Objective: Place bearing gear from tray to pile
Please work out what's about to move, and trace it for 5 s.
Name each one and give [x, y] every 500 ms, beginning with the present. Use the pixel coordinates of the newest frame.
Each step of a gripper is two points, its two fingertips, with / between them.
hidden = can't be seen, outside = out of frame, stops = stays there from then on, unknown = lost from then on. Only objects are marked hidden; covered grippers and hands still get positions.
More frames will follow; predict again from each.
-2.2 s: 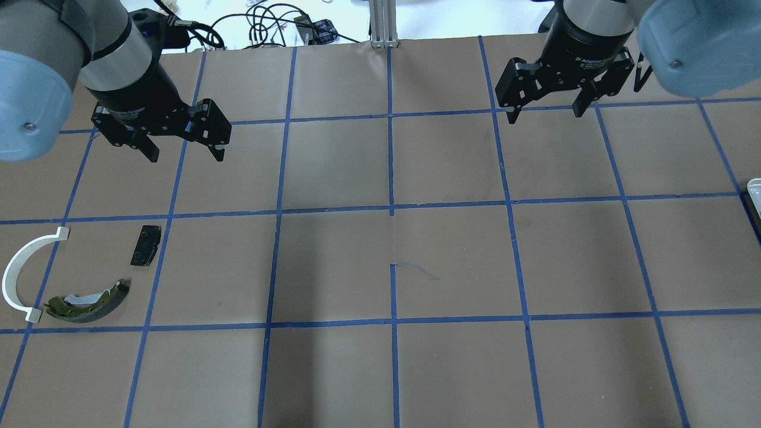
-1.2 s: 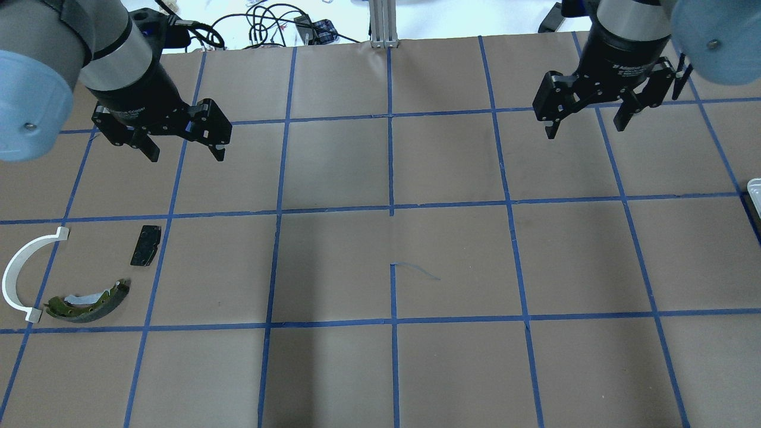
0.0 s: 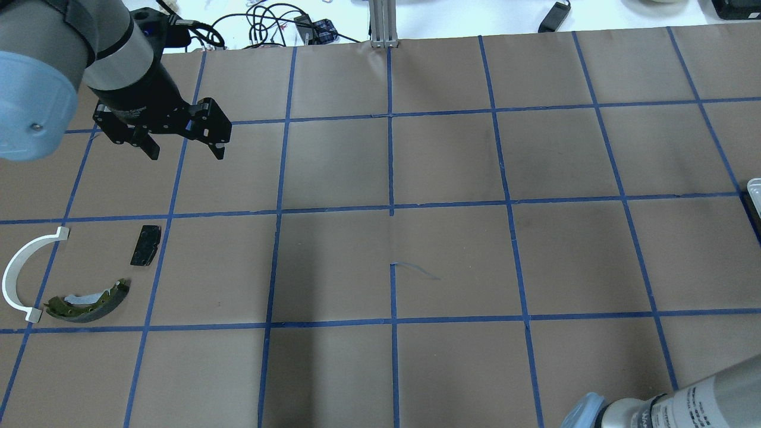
small black bearing gear: hidden hidden hidden hidden hidden hidden hidden hidden [535, 138] [414, 189] [360, 220]
robot's right gripper: outside outside outside outside outside outside outside [666, 124]/[678, 121] [527, 141]/[539, 140] [411, 192]/[423, 192] [354, 225]/[366, 226]

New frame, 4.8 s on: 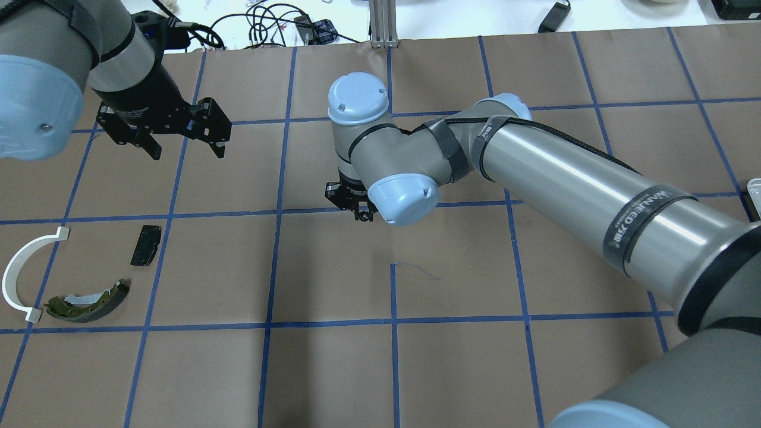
small black bearing gear: [364, 216] [354, 224] [351, 229] [351, 229] [351, 229] [351, 229] [351, 229] [348, 225] [341, 213] [333, 201] [259, 192]
robot's left gripper: [163, 156]/[221, 154] [170, 162]/[226, 160] [188, 169]/[241, 166] [264, 188]/[311, 187] [316, 210]/[359, 211] [325, 221]/[366, 222] [332, 226]/[364, 227] [335, 228]/[362, 229] [343, 228]/[357, 228] [330, 204]/[341, 204] [226, 158]/[238, 159]
robot's right gripper: [364, 220]/[375, 220] [352, 220]/[371, 221] [427, 168]/[471, 168] [587, 147]/[628, 136] [712, 169]/[745, 148] [749, 186]/outside outside outside outside outside outside

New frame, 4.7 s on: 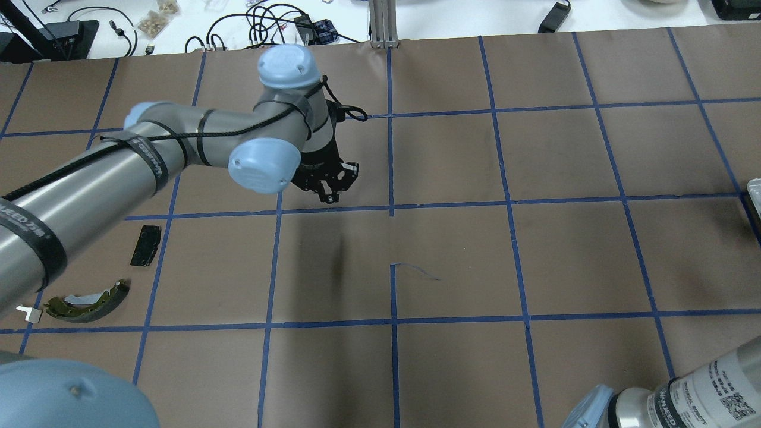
small black bearing gear: [331, 197] [219, 189] [116, 182] [114, 206] [111, 229] [108, 251] stops
small black bearing gear: hidden hidden hidden hidden hidden [483, 164] [415, 201] [347, 239] [335, 239] [334, 233] [334, 233]
robot's left gripper: [302, 183]/[313, 183] [190, 155]/[202, 156] [111, 183]/[122, 183] [89, 224]/[99, 224] [100, 245]/[110, 246] [105, 251]/[115, 252] [86, 235]/[124, 239] [96, 192]/[136, 197] [129, 174]/[171, 178] [197, 168]/[240, 167] [269, 186]/[312, 182]
robot's right gripper: outside outside outside outside [636, 160]/[642, 152] [476, 171]/[487, 165] [378, 225]/[390, 221] [344, 250]/[356, 246] [356, 220]/[396, 211] [455, 168]/[500, 154] [498, 119]/[555, 104]

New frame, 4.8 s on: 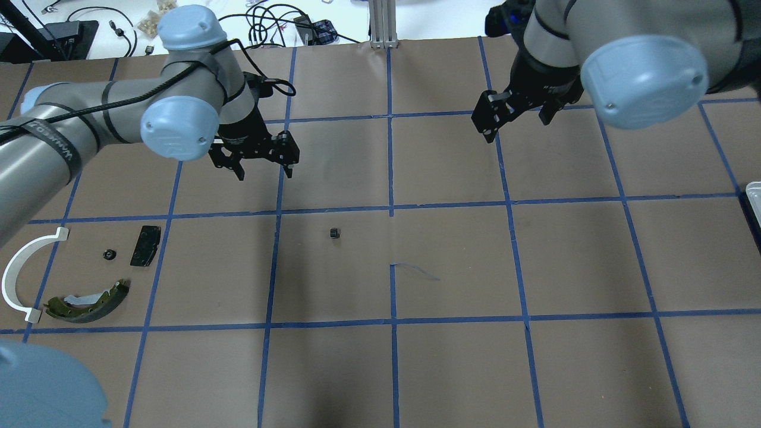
small black bearing gear: [334, 233] [334, 233] [334, 233] [334, 233] [334, 233] [334, 233] [335, 234] [294, 208] [208, 177] [66, 208] [66, 225]
robot's left gripper: [245, 177]/[288, 175] [299, 200]/[343, 196] [321, 219]/[363, 217] [323, 229]/[362, 229] [328, 234]/[353, 234] [327, 235]/[349, 235] [333, 234]/[339, 234] [274, 200]/[280, 199] [154, 175]/[160, 176] [56, 209]/[62, 209] [72, 233]/[77, 233]
robot's right gripper: [491, 138]/[543, 121] [501, 111]/[562, 99] [507, 126]/[568, 117] [513, 118]/[575, 109] [510, 116]/[573, 107] [513, 121]/[575, 111] [512, 126]/[574, 116] [519, 124]/[583, 113] [522, 128]/[584, 112] [522, 118]/[585, 102] [521, 119]/[583, 105]

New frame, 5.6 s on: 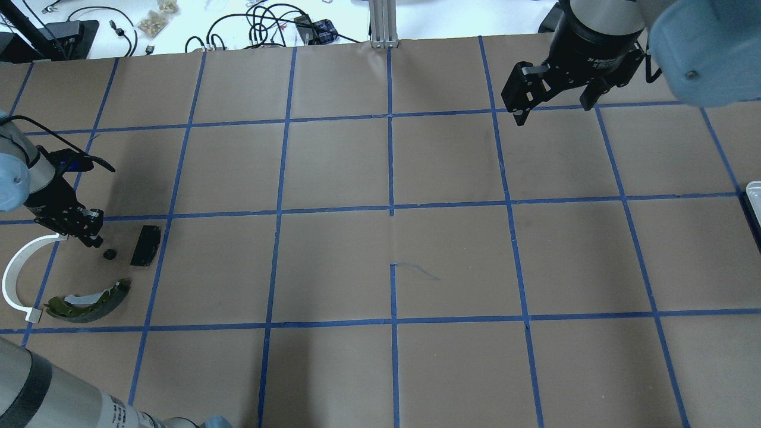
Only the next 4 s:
robot's left gripper: [93, 244]/[99, 244] [94, 246]/[100, 246] [95, 250]/[100, 250] [95, 252]/[101, 252] [80, 249]/[110, 250] [76, 230]/[112, 231] [93, 170]/[137, 170] [118, 118]/[172, 121] [159, 115]/[216, 120]

